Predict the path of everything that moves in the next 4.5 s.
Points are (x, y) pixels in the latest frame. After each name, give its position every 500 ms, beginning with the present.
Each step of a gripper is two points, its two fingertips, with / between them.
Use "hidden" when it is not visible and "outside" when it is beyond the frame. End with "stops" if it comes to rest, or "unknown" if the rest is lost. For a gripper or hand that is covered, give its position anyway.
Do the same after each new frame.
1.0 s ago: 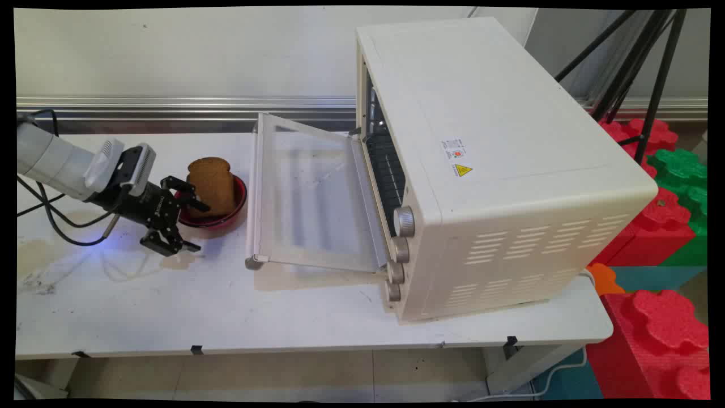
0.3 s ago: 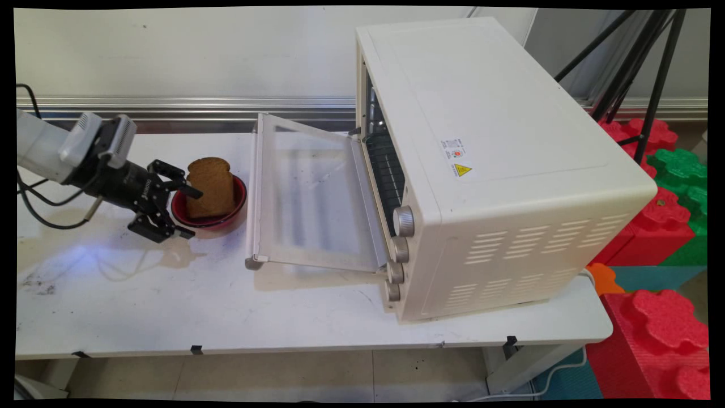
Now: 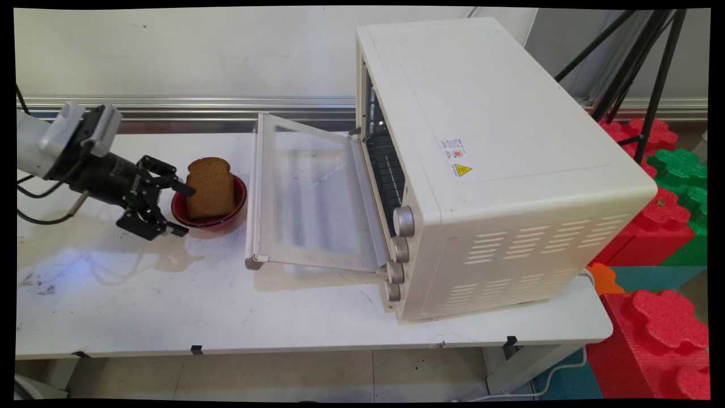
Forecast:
glass toaster oven door: (312, 195) (312, 195) (312, 195) (312, 195) (312, 195) (312, 194) (314, 190) (316, 186) (325, 177) (336, 167)
black robot gripper: (194, 192)/(186, 232) (196, 190)/(189, 230) (214, 191)/(208, 231) (232, 193)/(227, 232) (243, 205)/(240, 226) (250, 208)/(249, 214) (253, 196)/(252, 202) (256, 184)/(255, 189) (270, 166)/(269, 171) (287, 146)/(286, 152)

